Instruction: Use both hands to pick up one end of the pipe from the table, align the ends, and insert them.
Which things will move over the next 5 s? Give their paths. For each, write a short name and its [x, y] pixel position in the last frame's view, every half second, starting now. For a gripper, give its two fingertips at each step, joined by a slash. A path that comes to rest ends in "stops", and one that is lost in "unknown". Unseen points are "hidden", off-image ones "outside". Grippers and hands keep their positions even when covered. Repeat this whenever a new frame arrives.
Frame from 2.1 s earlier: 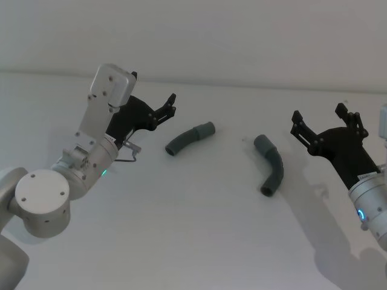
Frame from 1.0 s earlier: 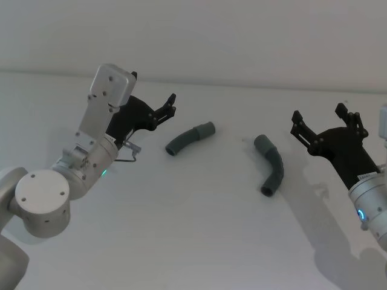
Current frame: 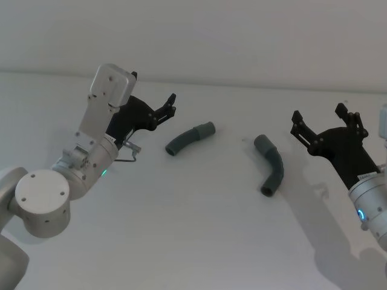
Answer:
robot's left gripper: [136, 74]/[173, 97] [136, 74]/[173, 97] [136, 74]/[173, 97] [136, 74]/[173, 97] [136, 74]/[173, 97] [139, 74]/[175, 96] [151, 69]/[185, 93] [157, 73]/[188, 98] [163, 85]/[191, 111] [163, 101]/[189, 126] [168, 110]/[193, 136]
robot's right gripper: [295, 113]/[338, 104] [295, 113]/[338, 104] [295, 113]/[338, 104] [295, 113]/[338, 104] [295, 113]/[338, 104] [295, 113]/[338, 104] [277, 110]/[318, 100] [261, 114]/[299, 104] [251, 125]/[288, 114] [248, 135]/[284, 124] [250, 143]/[285, 131]

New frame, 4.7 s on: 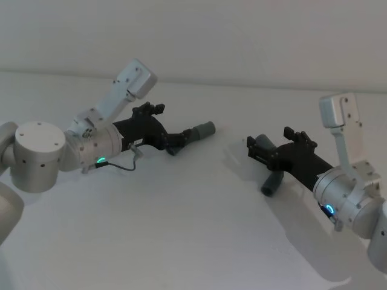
curved gray hose: [274, 164] [274, 164] [274, 164] [274, 164] [274, 164] [274, 164] [274, 163] [275, 162] [275, 161] [275, 162] [279, 156]
robot's left gripper: [164, 107]/[189, 133] [172, 112]/[196, 137] [176, 117]/[199, 141] [174, 114]/[197, 137] [181, 113]/[202, 136] [184, 121]/[203, 144] [185, 124]/[203, 145] [189, 129]/[199, 141] [191, 132]/[196, 139] [191, 132]/[196, 139] [191, 127]/[197, 135]
robot's right gripper: [249, 139]/[285, 128] [250, 145]/[286, 132] [254, 147]/[289, 134] [256, 149]/[290, 136] [257, 153]/[290, 140] [257, 154]/[291, 142] [258, 154]/[288, 142] [265, 151]/[280, 145] [268, 150]/[277, 147] [269, 150]/[277, 147] [271, 146]/[278, 143]

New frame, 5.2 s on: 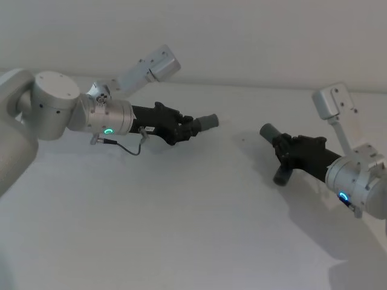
gray hose with white connector: [195, 126] [194, 115] [195, 103] [195, 92] [196, 83] [195, 80] stops
curved gray hose: [282, 153] [294, 138] [308, 124] [311, 120] [299, 125] [288, 116] [280, 113] [277, 112] [279, 109] [281, 108] [282, 107]
robot's left gripper: [192, 123]/[197, 131] [193, 109]/[197, 119] [195, 95]/[197, 107] [197, 83]/[197, 97] [199, 73]/[197, 88] stops
robot's right gripper: [274, 140]/[281, 136] [285, 125]/[292, 120] [297, 113]/[303, 107] [301, 109]/[307, 102] [287, 119]/[292, 112] [275, 109]/[279, 101] [268, 110]/[272, 102] [263, 108]/[267, 99] [268, 105]/[272, 96] stops

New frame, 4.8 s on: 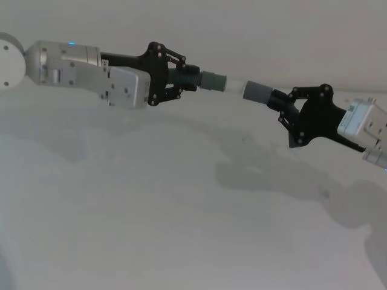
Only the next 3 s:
robot's right gripper: [269, 102]/[273, 94] [268, 101]/[271, 93] [266, 98]/[270, 90] [266, 97]/[270, 90] [266, 100]/[269, 93] [264, 99]/[267, 92] [262, 98]/[265, 91]

